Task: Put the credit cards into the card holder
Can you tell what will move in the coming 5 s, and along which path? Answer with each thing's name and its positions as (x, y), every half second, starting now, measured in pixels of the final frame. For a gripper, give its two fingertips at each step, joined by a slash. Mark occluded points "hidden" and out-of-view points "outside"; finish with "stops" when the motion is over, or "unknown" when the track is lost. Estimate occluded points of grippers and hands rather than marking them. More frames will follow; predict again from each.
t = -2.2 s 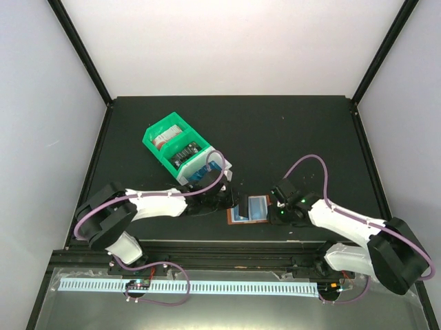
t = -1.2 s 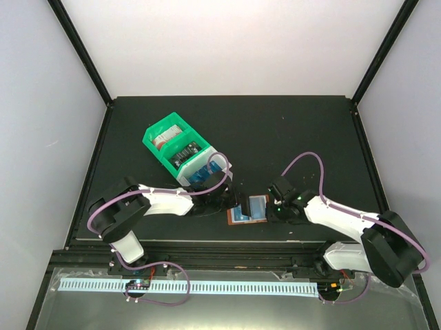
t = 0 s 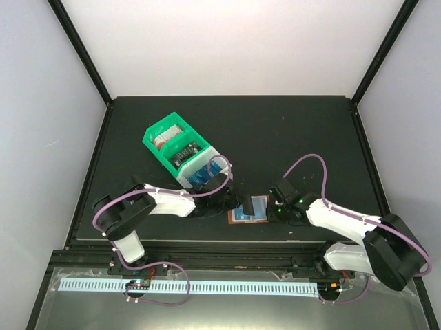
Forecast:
robot's left gripper: (243, 200)/(244, 200) (245, 205)/(246, 205) (245, 204)/(246, 204) (249, 204)/(251, 204) (246, 208)/(253, 206) (242, 209)/(256, 209) (234, 210)/(253, 212) (244, 213)/(256, 214) (248, 210)/(260, 212) (239, 213)/(252, 213) (245, 214)/(256, 214)
robot's right gripper: (267, 215)/(273, 215) (266, 214)/(272, 215) (266, 214)/(272, 215) (266, 214)/(272, 215) (266, 214)/(272, 214) (264, 214)/(272, 214) (264, 214)/(271, 214) (263, 214)/(270, 214) (263, 214)/(270, 215) (262, 217)/(270, 218) (258, 217)/(266, 218)

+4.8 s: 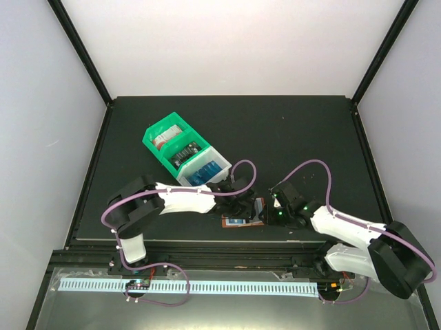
robot's left gripper: (243, 214)/(255, 214) (247, 214)/(257, 215) (243, 200)/(259, 202) (213, 200)/(236, 203) (206, 212)/(222, 213) (217, 215)/(228, 216) (222, 218)/(232, 217) (227, 218)/(234, 217) (228, 217)/(235, 216) (233, 213)/(240, 213) (242, 211)/(253, 212)
robot's right gripper: (259, 217)/(267, 218) (259, 217)/(266, 217) (266, 213)/(275, 214) (255, 210)/(268, 208) (245, 217)/(251, 216) (243, 220)/(246, 219) (243, 220)/(245, 219) (242, 219)/(245, 219) (242, 219)/(244, 219) (242, 215)/(246, 215) (265, 208)/(271, 209)

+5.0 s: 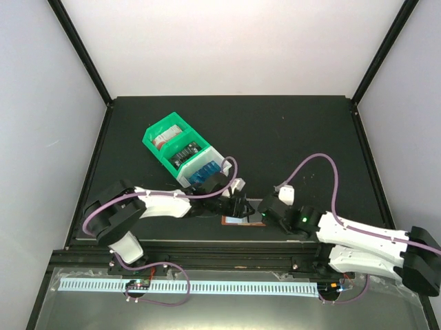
robot's left gripper: (244, 211)/(254, 212) (243, 206)/(259, 210) (186, 165)/(212, 166) (156, 137)/(170, 131) (158, 132)/(171, 127) (156, 138)/(168, 135) (155, 141)/(164, 139) (153, 143)/(164, 140) (158, 140)/(170, 136) (156, 142)/(165, 139) (154, 144)/(162, 142)
robot's right gripper: (267, 208)/(272, 209) (274, 204)/(282, 206) (259, 193)/(271, 193) (261, 189)/(274, 189) (262, 179)/(274, 179) (266, 185)/(278, 183) (263, 176)/(274, 174) (267, 174)/(278, 171) stops

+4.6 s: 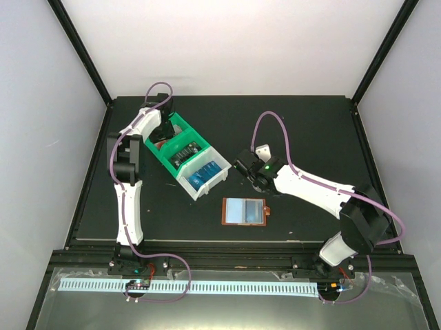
red credit card: (166, 137) (164, 140) (162, 143) stops
robot's left gripper: (156, 142)/(164, 139) (153, 145)/(161, 143) (149, 147)/(157, 145) (143, 154)/(151, 152) (145, 152)/(154, 148) (144, 152)/(153, 148) (142, 155)/(152, 151) (143, 157)/(151, 153) (142, 158)/(149, 155) stops

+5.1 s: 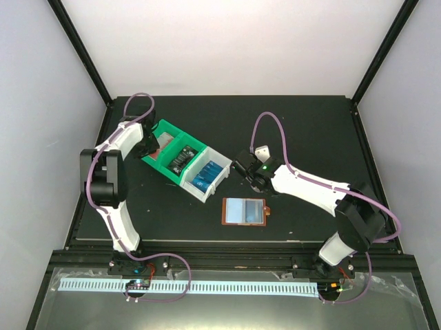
red credit card: (161, 145) (161, 145) (161, 145) (161, 145) (161, 145) (161, 145) (160, 146) (158, 147) (157, 148) (149, 145) (157, 129)
robot's left gripper: (140, 156)/(147, 154) (140, 157)/(146, 154) (141, 155)/(151, 150) (142, 159)/(150, 156) (140, 158)/(147, 154) (139, 158)/(149, 154) (141, 159)/(149, 156) (140, 161)/(147, 157) (141, 159)/(145, 157) (140, 153)/(141, 153) (146, 131)/(147, 130)
robot's right gripper: (265, 175)/(276, 172) (265, 175)/(276, 172) (265, 175)/(276, 172) (266, 175)/(277, 172) (266, 175)/(276, 172) (266, 175)/(276, 172) (266, 175)/(277, 172) (266, 176)/(277, 173) (266, 176)/(277, 173) (260, 168)/(272, 165) (236, 136)/(248, 135)

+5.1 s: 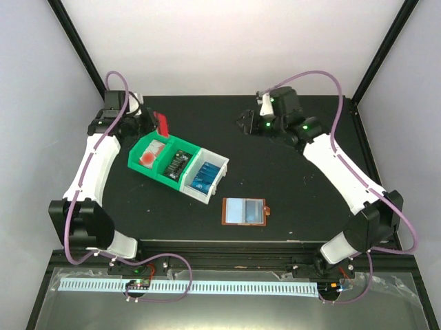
red credit card: (161, 124) (191, 141) (221, 157) (234, 166) (235, 167) (236, 167) (238, 166) (240, 164) (243, 162) (242, 167) (243, 167)
robot's left gripper: (158, 123)/(159, 122) (212, 121)/(213, 121) (226, 151)/(226, 150) (229, 165)/(230, 164) (233, 168)/(233, 168) (232, 168)/(233, 167) (232, 169)/(233, 169) (232, 171)/(232, 170) (233, 172)/(233, 171) stops
robot's right gripper: (234, 122)/(246, 124) (227, 122)/(236, 129) (235, 152)/(238, 154) (242, 164)/(242, 164) (240, 162)/(243, 163) (240, 161)/(240, 161) (240, 158)/(241, 158) (247, 153)/(249, 154) (245, 154)/(246, 154) (242, 158)/(243, 158) (242, 158)/(245, 159)

